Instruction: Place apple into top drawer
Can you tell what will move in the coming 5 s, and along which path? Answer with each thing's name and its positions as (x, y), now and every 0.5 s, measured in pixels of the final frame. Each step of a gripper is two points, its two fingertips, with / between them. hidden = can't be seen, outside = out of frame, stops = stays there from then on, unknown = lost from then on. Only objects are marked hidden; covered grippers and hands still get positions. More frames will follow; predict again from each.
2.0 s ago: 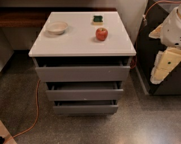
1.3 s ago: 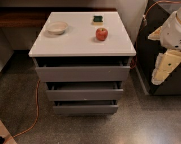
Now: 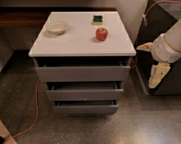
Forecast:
robot gripper with yellow fingers: (137, 48)/(151, 87) (134, 49)/(148, 87) (134, 50)/(147, 88) (128, 53)/(142, 89) (122, 56)/(136, 88) (116, 59)/(129, 89) (111, 61)/(123, 89) (109, 60)/(118, 87) (107, 61)/(115, 86) (106, 62)/(112, 85) (106, 65)/(109, 81)

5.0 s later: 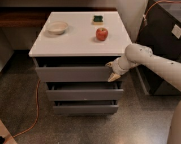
grey drawer: (83, 63) (83, 66) (83, 67) (83, 68) (83, 69) (83, 70) (83, 71) (83, 73) (83, 75) stops
robot gripper with yellow fingers: (106, 65)/(109, 81) (108, 69)/(110, 80) (109, 71)/(111, 80) (112, 72)/(113, 81) (113, 73)/(115, 81) (114, 75)/(116, 83) (115, 76)/(117, 84) (117, 79)/(119, 86) (117, 77)/(121, 89) (113, 65)/(125, 91) (109, 62)/(121, 86)

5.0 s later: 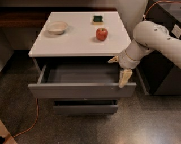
grey drawer: (83, 75) (83, 75) (83, 75) (83, 75) (83, 75) (83, 77) (83, 79) (83, 81) (82, 84) stops
robot gripper with yellow fingers: (109, 62)/(121, 86) (109, 67)/(117, 82) (109, 71)/(113, 79) (109, 76)/(110, 78) (110, 81)/(111, 82) (111, 84)/(113, 86) (113, 87)/(115, 89) (115, 90)/(117, 92) (116, 93)/(118, 95) (116, 93)/(118, 95) (113, 89)/(115, 91)

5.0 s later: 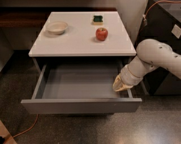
robot gripper with yellow fingers: (113, 89)/(115, 91) (107, 79)/(109, 81) (97, 68)/(99, 69) (94, 57)/(94, 69) (97, 41)/(91, 68) (97, 41)/(91, 68) (103, 39)/(93, 65) (105, 34)/(95, 58) (106, 30)/(96, 51) (105, 28)/(98, 45) (104, 27)/(99, 42)

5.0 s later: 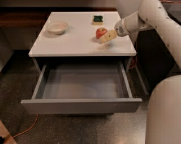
red apple: (102, 34) (102, 34) (102, 34) (102, 34) (101, 33) (101, 37) (99, 44) (98, 52) (97, 61) (95, 67) (92, 71)
robot gripper with yellow fingers: (104, 27)/(99, 42) (101, 28)/(97, 40) (99, 28)/(96, 40) (98, 30)/(96, 38) (98, 31)/(97, 36) (97, 34)/(96, 40) (96, 42)/(94, 49) (94, 50)/(94, 58) (93, 58)/(93, 68) (92, 63)/(92, 74) (89, 68)/(90, 78)

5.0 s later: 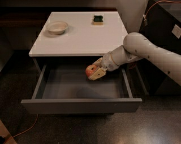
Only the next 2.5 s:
red apple: (92, 71) (91, 76) (90, 79) (89, 81) stops
robot gripper with yellow fingers: (89, 68)/(90, 78) (87, 72)/(89, 82) (86, 75)/(87, 86) (86, 77)/(86, 88) (85, 77)/(86, 89) (85, 77)/(85, 90)

